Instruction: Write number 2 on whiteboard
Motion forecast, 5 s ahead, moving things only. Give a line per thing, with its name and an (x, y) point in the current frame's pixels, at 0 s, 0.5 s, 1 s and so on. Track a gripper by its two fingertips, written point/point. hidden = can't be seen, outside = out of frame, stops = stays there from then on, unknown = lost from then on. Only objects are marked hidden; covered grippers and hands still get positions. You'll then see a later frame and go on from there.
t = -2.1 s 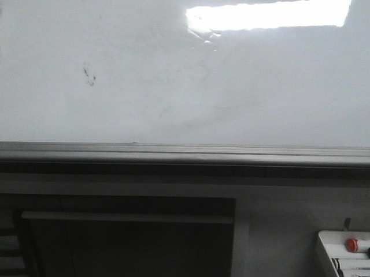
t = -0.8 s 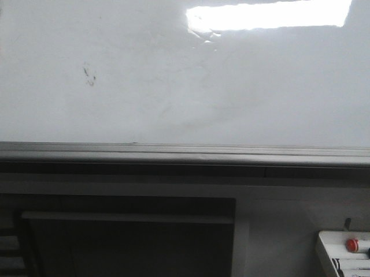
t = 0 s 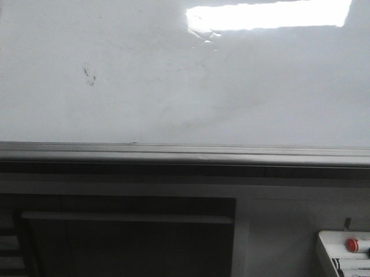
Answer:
black marker with taped red magnet: hidden hidden hidden hidden hidden hidden hidden (51, 15) (63, 18) (68, 15) (75, 10)
left gripper: outside outside outside outside outside outside outside (29, 67)/(26, 49) (40, 78)/(37, 59) (48, 73)/(43, 55) (58, 66)/(51, 48)
right gripper: outside outside outside outside outside outside outside (294, 42)/(309, 39) (151, 9)/(167, 10) (109, 9)/(131, 10) (112, 10)/(129, 11)

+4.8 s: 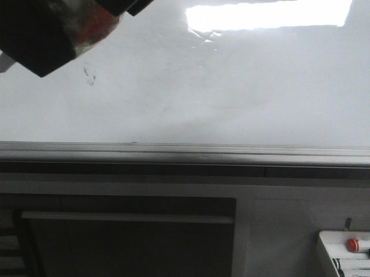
black marker with taped red magnet: (75, 10) (75, 8) (76, 5) (319, 7) (360, 60) (267, 26) (210, 13) (219, 35) (230, 46) (230, 38) (230, 30)
left gripper: (58, 66)/(52, 48) (50, 58)/(45, 42) (18, 18)/(13, 9) outside outside outside outside outside outside outside outside
right gripper: (109, 9)/(131, 10) (114, 10)/(128, 12) outside outside outside outside (216, 13)/(232, 18) (229, 28)/(245, 33) (243, 39)/(258, 44) (245, 29)/(261, 35) (247, 18)/(264, 27)

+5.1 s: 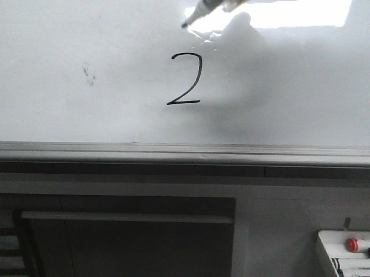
black marker with taped red magnet: (214, 3) (204, 15) (168, 6) (167, 5) (127, 4) (61, 3) (10, 9) (7, 33) (7, 39) stops
left gripper: outside outside (123, 31)/(119, 17) (148, 38)/(137, 23) (134, 32)/(122, 19) (94, 17)/(83, 9) (24, 26)/(20, 29) (9, 40)/(10, 67) (23, 75)/(9, 48) outside outside

